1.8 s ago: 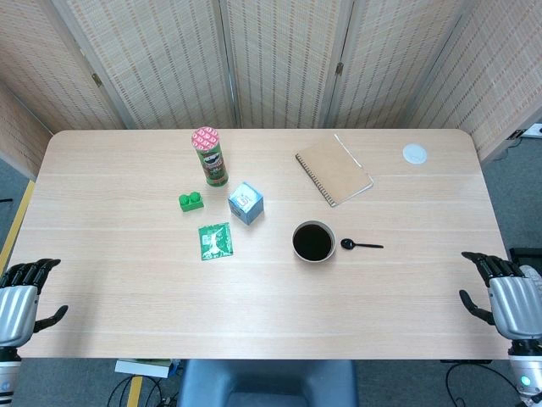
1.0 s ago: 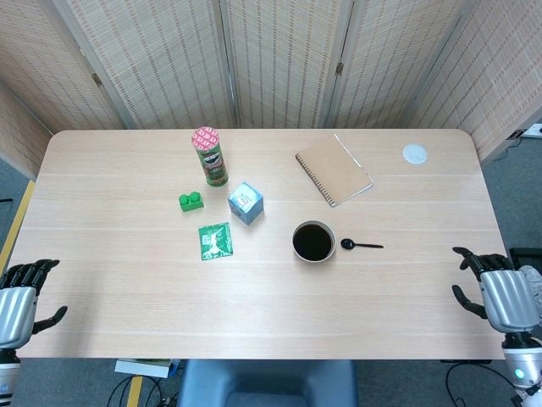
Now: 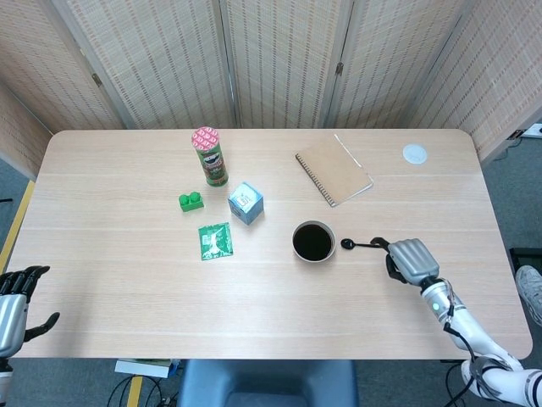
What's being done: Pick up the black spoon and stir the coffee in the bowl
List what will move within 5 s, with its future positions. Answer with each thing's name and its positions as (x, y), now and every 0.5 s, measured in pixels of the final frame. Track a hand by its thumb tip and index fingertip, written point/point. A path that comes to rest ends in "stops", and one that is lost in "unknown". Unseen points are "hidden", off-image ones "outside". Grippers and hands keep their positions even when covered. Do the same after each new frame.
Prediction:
black spoon: (361, 245) (361, 245) (361, 245) (359, 245) (351, 242) (368, 249) (368, 249) (364, 249) (360, 259) (360, 268) (362, 270)
right robot hand: (389, 257)/(372, 242) (373, 253)/(358, 241) (362, 252)/(348, 241) (359, 256)/(345, 245) (365, 265)/(348, 253) (390, 270)/(375, 259) (381, 271)/(366, 259) (380, 275)/(365, 260) (388, 276)/(372, 263) (391, 273)/(375, 261) (380, 272)/(363, 258)

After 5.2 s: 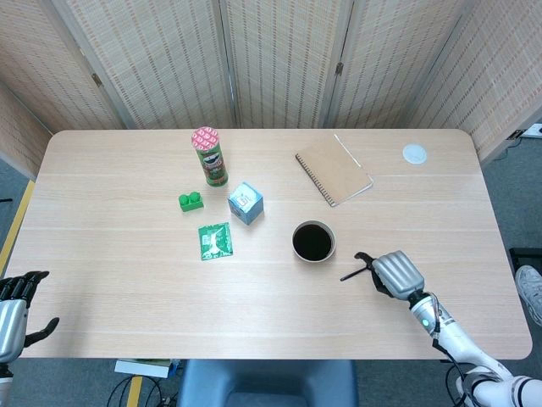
left robot hand: (58, 319)/(49, 272) (56, 321)/(46, 274) (56, 321)/(47, 274) (56, 321)/(46, 275) (54, 322)/(44, 276) (53, 324)/(43, 277) (51, 325)/(41, 278) (51, 324)/(41, 278) (49, 326)/(39, 279) stops
right robot hand: (373, 272)/(356, 257) (362, 279)/(342, 265) (350, 306)/(345, 263) (366, 285)/(356, 264) (357, 283)/(350, 269) (353, 282)/(346, 271) stops

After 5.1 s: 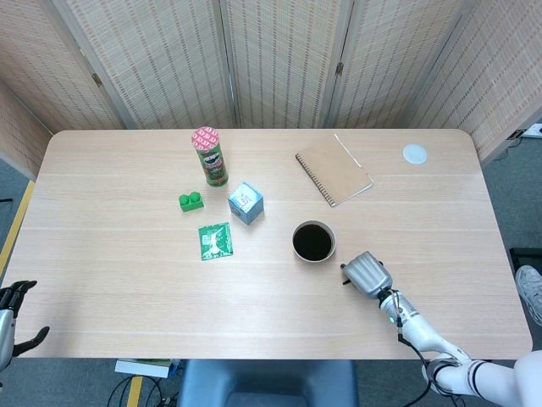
black spoon: (363, 272) (355, 268) (341, 259) (324, 251) (311, 240) (306, 240) (318, 242) (311, 237) (317, 243) (321, 239) (307, 240)
right robot hand: (353, 280)/(347, 273) (344, 276)/(339, 268) (328, 266)/(325, 260) (311, 256)/(307, 245) (301, 239)/(297, 231) (296, 239)/(292, 232) (308, 242)/(305, 234) (301, 234)/(299, 227) (306, 243)/(304, 235) (312, 236)/(310, 228) (297, 239)/(294, 232)

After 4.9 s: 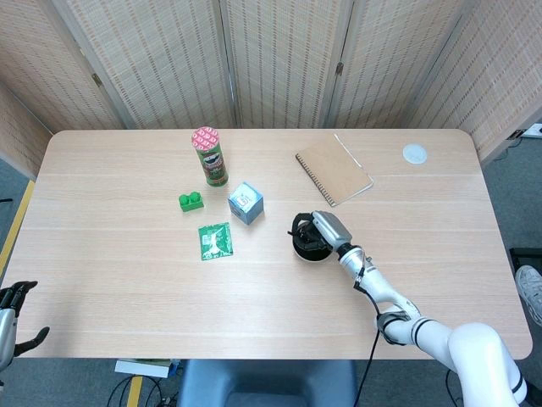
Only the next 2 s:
black spoon: (306, 239) (316, 246) (312, 250) stops
left robot hand: (48, 328)/(37, 282) (49, 328)/(38, 282) (51, 327)/(41, 281) (57, 322)/(47, 276) (62, 318)/(53, 272)
right robot hand: (296, 237)/(293, 231) (305, 248)/(302, 240) (306, 252)/(298, 237) (336, 248)/(329, 212) (368, 240)/(359, 215)

